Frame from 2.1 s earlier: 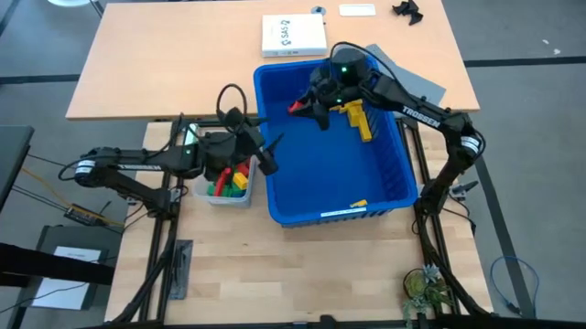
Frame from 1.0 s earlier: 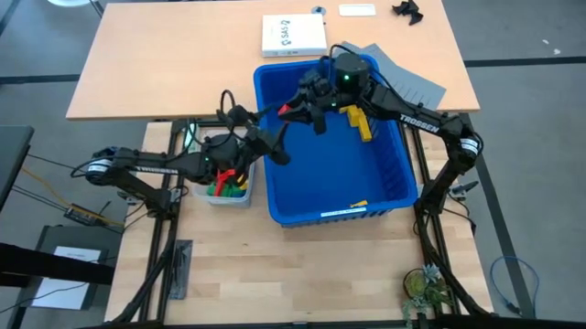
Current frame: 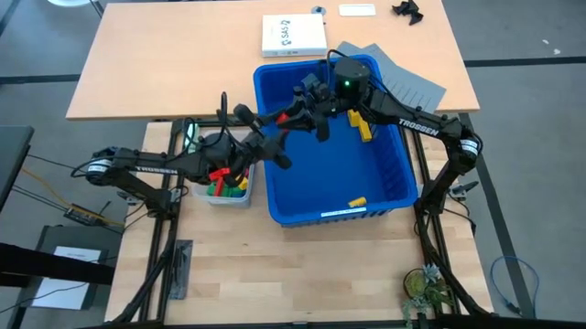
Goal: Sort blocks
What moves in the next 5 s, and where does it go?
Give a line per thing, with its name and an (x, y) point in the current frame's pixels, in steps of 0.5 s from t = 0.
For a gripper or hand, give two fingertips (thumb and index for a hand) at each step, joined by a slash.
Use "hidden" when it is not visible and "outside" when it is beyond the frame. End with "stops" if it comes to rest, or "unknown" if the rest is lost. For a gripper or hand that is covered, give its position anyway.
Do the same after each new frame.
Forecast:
red block: (283, 119) (281, 118) (272, 113) (261, 117) (254, 128) (249, 142) (245, 154) stops
red block: hidden hidden (295, 109) (295, 109) (295, 109) (295, 109) (295, 109) (296, 111) (296, 113) (297, 114) (305, 120)
yellow cylinder: (357, 202) (358, 202) (359, 203) (357, 202) (356, 201) (357, 202) (357, 202) (357, 202) (357, 201) (357, 201) (369, 199)
robot's left gripper: (285, 108)/(294, 120) (280, 107)/(288, 116) (274, 105)/(282, 112) (257, 104)/(266, 110) (241, 144)/(247, 150) (227, 154)/(240, 163) (229, 151)/(243, 162) (231, 150)/(245, 161) (233, 150)/(247, 160) (239, 146)/(253, 156) (269, 131)/(279, 148)
robot's right gripper: (278, 126)/(275, 120) (281, 120)/(277, 112) (283, 114)/(279, 105) (293, 97)/(291, 86) (301, 89)/(306, 77) (300, 88)/(306, 76) (294, 110)/(295, 98) (294, 116)/(294, 105) (301, 126)/(302, 116) (296, 121)/(297, 115) (305, 126)/(304, 120)

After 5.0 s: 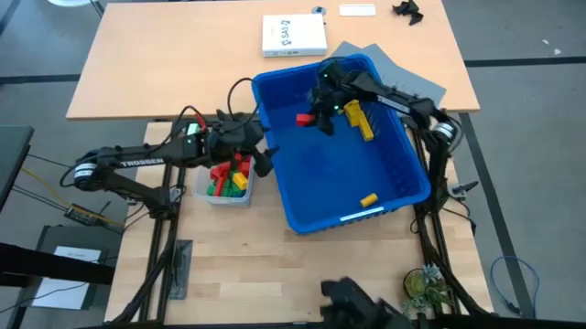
red block: (305, 120) (304, 146) (302, 156) (301, 164) hidden hidden hidden hidden hidden hidden hidden
yellow block: (353, 119) (353, 119) hidden hidden hidden (353, 119) hidden hidden hidden hidden (339, 130)
small yellow block: (361, 118) (361, 118) hidden hidden hidden (361, 118) (361, 118) hidden hidden hidden (372, 143)
yellow cylinder: hidden (313, 109) (301, 112) (290, 115) (285, 117) (280, 118) (278, 119) (278, 119) (278, 119) (282, 121) (292, 118)
yellow cylinder: hidden (321, 106) (312, 109) (303, 112) (296, 114) (289, 116) (288, 116) (296, 114) (301, 112) (307, 113) (308, 113)
gloved hand: outside outside outside outside outside (392, 315)/(408, 307) (396, 313)/(412, 302) (402, 304)/(419, 297) (406, 295)/(423, 292) (403, 298)/(419, 294) (399, 313)/(412, 304)
robot's left gripper: (269, 131)/(279, 148) (292, 133)/(297, 156) (305, 157)/(305, 177) (303, 158)/(304, 168) (273, 137)/(279, 146) (231, 144)/(238, 150) (228, 154)/(238, 161) (232, 148)/(245, 157) (235, 147)/(248, 156) stops
robot's right gripper: (305, 126)/(304, 120) (307, 152)/(303, 147) (306, 172)/(302, 168) (304, 172)/(297, 162) (316, 118)/(319, 98) (334, 110)/(339, 93) (339, 116)/(343, 99) (353, 120)/(350, 104) (365, 131)/(359, 116) (361, 137)/(356, 123) (354, 140)/(355, 124)

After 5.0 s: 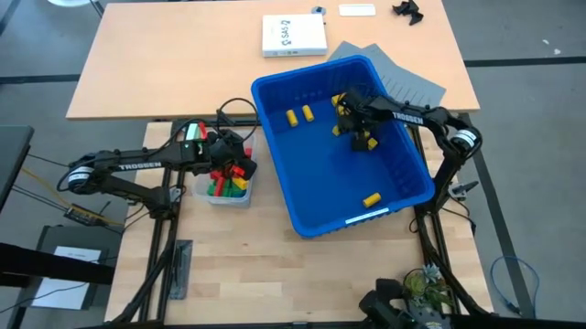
long yellow block: (365, 134) (361, 138) (356, 142) (352, 146) (347, 150) (337, 151) (327, 153) (325, 165) (322, 177) (322, 180) (318, 174)
yellow cylinder: (308, 113) (310, 112) (313, 111) (320, 110) (326, 108) (324, 108) (322, 109) (318, 110) stops
robot's left gripper: (238, 147)/(250, 156) (240, 145)/(253, 154) (241, 145)/(253, 154) (243, 143)/(256, 152) (247, 140)/(259, 150) (255, 133)/(267, 142) (275, 128)/(283, 144) (303, 158)/(303, 177) (319, 172)/(317, 190) (327, 178)/(324, 194) (325, 168)/(327, 178)
robot's right gripper: (354, 140)/(355, 124) (356, 141)/(362, 127) (347, 144)/(352, 130) (348, 156)/(355, 145) (346, 162)/(350, 154) (341, 154)/(343, 149) (325, 157)/(324, 152) (323, 181)/(319, 176) (322, 185)/(319, 180) (323, 189)/(319, 184) (326, 176)/(319, 166)

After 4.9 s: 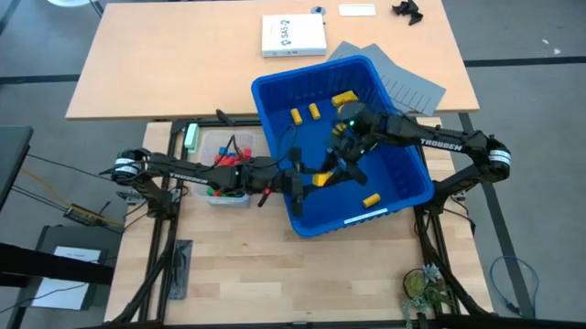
long yellow block: (322, 178) (299, 155) hidden (224, 194) stops
yellow block: (339, 130) (339, 130) (339, 130) (339, 130) (339, 130) (339, 130) (339, 130) (339, 130) (339, 130) (333, 139) (330, 144)
gloved hand: outside outside outside (380, 308)/(399, 303) (391, 303)/(407, 299) (398, 302)/(413, 299) (399, 302)/(414, 299) (396, 304)/(411, 300) (391, 308)/(408, 301) outside (380, 313)/(394, 306)
robot's left gripper: (326, 176)/(326, 186) (300, 151)/(304, 160) (231, 156)/(238, 162) (217, 166)/(231, 175) (230, 162)/(245, 174) (231, 160)/(246, 172) (234, 159)/(248, 171) (235, 159)/(249, 171) (240, 157)/(254, 170) stops
robot's right gripper: (324, 185)/(318, 176) (326, 133)/(327, 117) (328, 124)/(331, 110) (330, 132)/(333, 117) (338, 133)/(337, 118) (348, 141)/(346, 126) (349, 142)/(347, 127) (348, 141)/(346, 126) (341, 137)/(340, 122) (330, 148)/(334, 136) (330, 151)/(327, 136)

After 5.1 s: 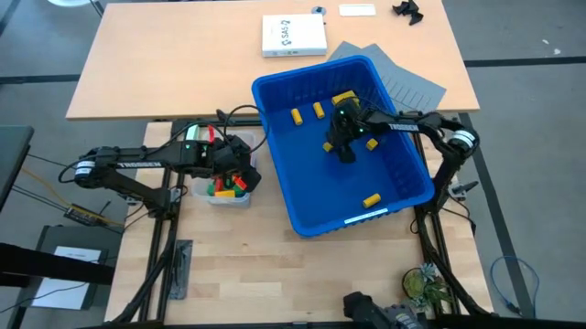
yellow block: (330, 145) (331, 147) (332, 141) (326, 130) (297, 126) hidden (237, 165) (238, 160) (238, 158) hidden hidden
yellow cylinder: (371, 200) (370, 201) (370, 201) (370, 201) (370, 201) (366, 203) (361, 204) (360, 205) (360, 205) (360, 205) (366, 203)
robot's left gripper: (242, 157)/(256, 169) (242, 156)/(256, 169) (249, 154)/(262, 167) (270, 139)/(280, 156) (269, 114)/(282, 132) (248, 86)/(265, 106) (247, 94)/(263, 114) (249, 98)/(264, 117) (258, 119)/(271, 137) (262, 132)/(275, 149) (263, 131)/(276, 148)
robot's right gripper: (329, 153)/(326, 138) (328, 157)/(326, 149) (328, 150)/(328, 144) (325, 133)/(325, 126) (296, 128)/(296, 121) (249, 135)/(249, 128) (231, 150)/(232, 138) (287, 136)/(288, 120) (340, 140)/(342, 126) (366, 154)/(364, 141) (369, 155)/(363, 145)

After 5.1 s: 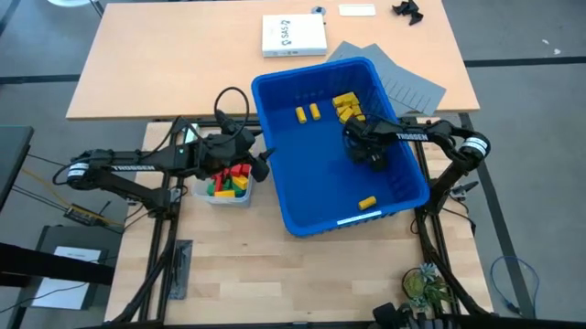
small yellow block: hidden hidden hidden (315, 133) (311, 140) (305, 150) (289, 152) (264, 165) (239, 178) (229, 184) (229, 184)
robot's left gripper: (263, 131)/(276, 148) (263, 132)/(276, 148) (264, 132)/(276, 148) (274, 133)/(283, 154) (297, 135)/(305, 158) (311, 147)/(315, 162) (289, 134)/(295, 143) (239, 149)/(246, 156) (227, 144)/(244, 156) (232, 142)/(248, 154) (234, 142)/(249, 153)
robot's right gripper: (370, 154)/(365, 144) (374, 150)/(371, 142) (361, 144)/(361, 137) (317, 134)/(317, 128) (304, 146)/(302, 142) (304, 154)/(301, 149) (310, 134)/(305, 122) (318, 112)/(324, 96) (324, 107)/(333, 93) (312, 108)/(324, 99) (311, 117)/(322, 110)

